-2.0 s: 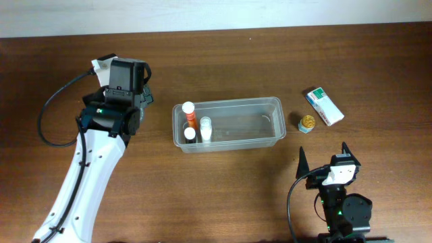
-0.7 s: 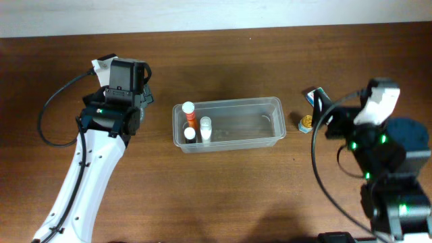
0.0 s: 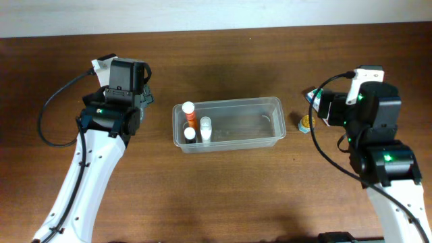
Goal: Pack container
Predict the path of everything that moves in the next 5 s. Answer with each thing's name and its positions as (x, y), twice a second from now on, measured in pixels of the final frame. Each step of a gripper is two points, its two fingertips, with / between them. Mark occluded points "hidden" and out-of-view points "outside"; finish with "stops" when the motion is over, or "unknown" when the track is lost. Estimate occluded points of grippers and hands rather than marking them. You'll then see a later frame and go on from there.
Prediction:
robot's right gripper: (327, 92)/(369, 93) (347, 102)/(382, 105) (347, 94)/(381, 91) (332, 102)/(361, 103) (304, 101)/(335, 101) (301, 113)/(329, 116) (295, 120)/(316, 122) (299, 120)/(316, 122) (300, 121)/(313, 123) (304, 122)/(310, 123) (315, 99)/(323, 99)

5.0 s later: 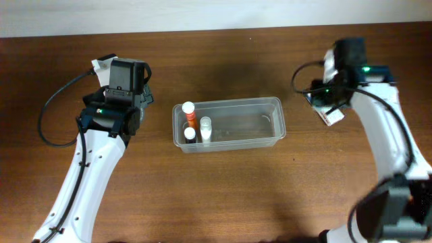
robot's right gripper: (315, 99)/(323, 99) (270, 95)/(277, 92) (237, 104)/(245, 101) (224, 109)/(231, 107) (219, 114)/(226, 112) (218, 115)/(224, 113) (216, 113)/(223, 111) (216, 113)/(223, 111) (216, 113)/(223, 111) (218, 119)/(225, 117) (217, 117)/(223, 115)

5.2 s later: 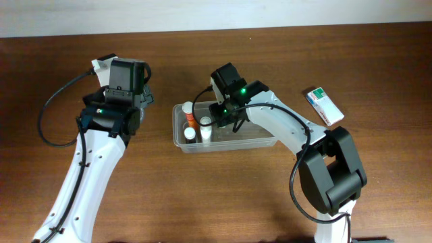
robot's right gripper: (217, 118)/(223, 115) (215, 118)/(225, 114) (215, 119)/(226, 115) (223, 119)/(236, 116) (219, 120)/(237, 117) (216, 119)/(238, 116) (215, 118)/(237, 115) (214, 118)/(231, 115) (220, 116)/(228, 115) (288, 80)/(300, 81) (322, 91)/(352, 90)

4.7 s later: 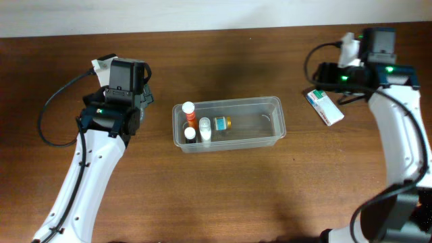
white and green medicine box: (325, 107) (325, 107) (325, 107) (329, 93) (303, 78) (264, 99) (250, 122) (253, 130) stops
robot's right gripper: (316, 79)/(341, 82) (318, 101)/(346, 95) (319, 113)/(334, 109) (327, 105)/(337, 103) (297, 77)/(305, 73) (250, 112)/(254, 104) (253, 126)/(255, 118) (250, 130)/(254, 115) (248, 130)/(256, 111) (251, 98)/(277, 69) (338, 205)/(383, 159)

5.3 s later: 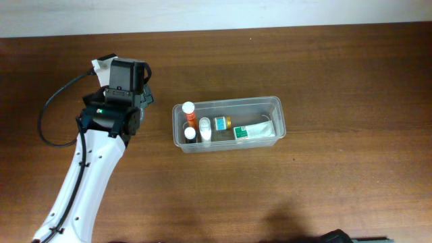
robot's left gripper: (98, 101)/(133, 87) (98, 100)/(133, 87) (98, 101)/(133, 87) (98, 101)/(133, 87) (98, 100)/(133, 87) (98, 100)/(133, 87) (98, 100)/(133, 87) (98, 100)/(133, 87) (92, 100)/(129, 85) (92, 165)/(126, 148) (97, 158)/(126, 144)
robot's right gripper: outside outside outside (338, 242)/(392, 216) (300, 148)/(346, 133) (288, 150)/(324, 136) (285, 156)/(318, 141) stops

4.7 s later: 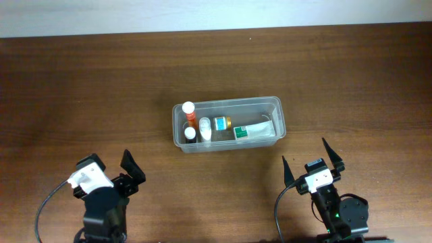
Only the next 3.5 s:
robot's left gripper: (94, 169)/(126, 152) (103, 155)/(131, 144) (110, 155)/(144, 152) (110, 155)/(147, 157) stops

